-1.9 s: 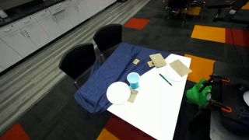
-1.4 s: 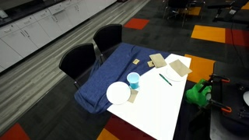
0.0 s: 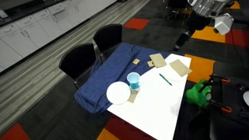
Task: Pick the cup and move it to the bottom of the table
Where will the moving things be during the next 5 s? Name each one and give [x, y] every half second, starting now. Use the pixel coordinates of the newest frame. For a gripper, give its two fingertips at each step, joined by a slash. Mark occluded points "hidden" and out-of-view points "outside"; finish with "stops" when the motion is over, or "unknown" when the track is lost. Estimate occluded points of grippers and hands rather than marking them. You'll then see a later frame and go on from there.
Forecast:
blue plastic cup: [133, 80] [133, 80] [133, 80] [133, 80] [133, 80] [134, 80] [134, 80] [135, 79] [136, 77] [136, 75] [147, 76]
gripper: [181, 43]/[175, 50] [173, 49]/[167, 57] [161, 56]/[156, 64] [152, 62]/[147, 70] [144, 65]/[139, 74] [140, 67]/[134, 75] [141, 67]/[135, 75] [143, 71]/[139, 76] [141, 75]/[141, 76] [140, 72]/[139, 73] [144, 67]/[143, 68]

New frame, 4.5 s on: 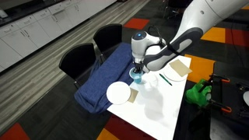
blue plastic cup: [136, 75] [148, 76] [160, 78] [171, 82] [176, 94] [173, 105] [169, 112] [167, 112] [166, 112] stops
gripper: [140, 72]/[139, 72] [144, 67]/[144, 68] [156, 67]/[156, 68] [169, 77]/[169, 78] [172, 89]/[172, 90] [168, 100]/[169, 100] [164, 105]/[164, 106] [162, 105]/[163, 106] [160, 102]/[164, 111] [158, 97]/[163, 111] [160, 86]/[164, 101]

